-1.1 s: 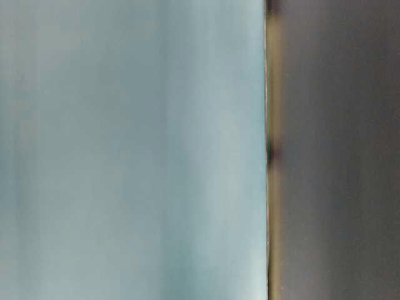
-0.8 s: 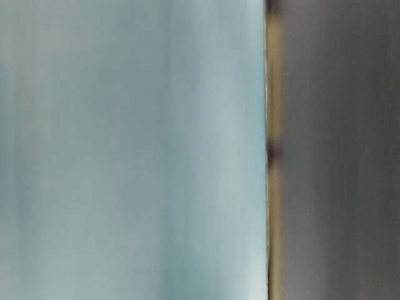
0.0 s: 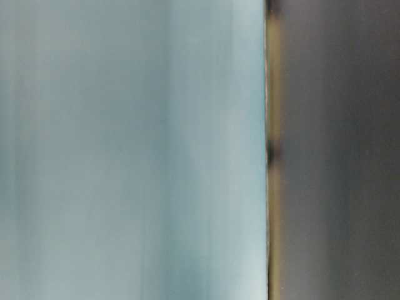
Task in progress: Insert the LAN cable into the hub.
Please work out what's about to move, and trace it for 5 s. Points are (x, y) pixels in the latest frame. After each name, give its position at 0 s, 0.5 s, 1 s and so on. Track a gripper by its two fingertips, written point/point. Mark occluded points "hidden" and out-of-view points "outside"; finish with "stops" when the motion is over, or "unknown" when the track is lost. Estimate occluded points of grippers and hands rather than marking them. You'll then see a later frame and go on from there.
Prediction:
grey Anker USB hub: hidden hidden hidden hidden hidden hidden (382, 226) (352, 236) (356, 237) (358, 238) (353, 234)
blue LAN cable: hidden hidden hidden hidden hidden hidden hidden hidden hidden (391, 111) (368, 102)
left gripper: outside outside outside outside outside (399, 254)/(394, 242) (396, 256)/(369, 250) (361, 268)/(339, 263) (363, 269)/(342, 264) (365, 269)/(343, 264) (360, 265)/(338, 259)
right gripper: outside (266, 0)/(244, 19) (311, 17)/(283, 41) (313, 14)/(286, 36) (315, 10)/(289, 31) (317, 12)/(293, 31) (323, 31)/(300, 49) (399, 56)/(385, 78) (399, 77)/(395, 88) (395, 98)/(393, 100) (380, 110)/(368, 111)

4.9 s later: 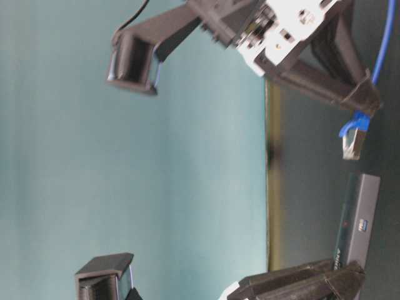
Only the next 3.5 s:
grey Anker USB hub: (355, 236) (344, 227) (346, 228) (350, 229) (355, 227) (364, 224) (369, 220) (370, 223)
blue LAN cable: (367, 102) (371, 104) (377, 104) (378, 111) (382, 118) (386, 127) (390, 134) (388, 133)
left gripper: (362, 267)/(340, 261) (352, 257)/(330, 251) (354, 258)/(332, 251) (358, 258)/(336, 251) (364, 256)/(341, 248) (372, 252)/(349, 244) (375, 247)/(352, 237) (377, 249)/(355, 238)
right gripper: (379, 109)/(367, 111) (383, 113)/(371, 114) (390, 112)/(377, 114) (391, 118)/(378, 119) (396, 120)/(384, 122) (399, 123)/(390, 124) (399, 125)/(397, 127) (399, 135)/(392, 136)

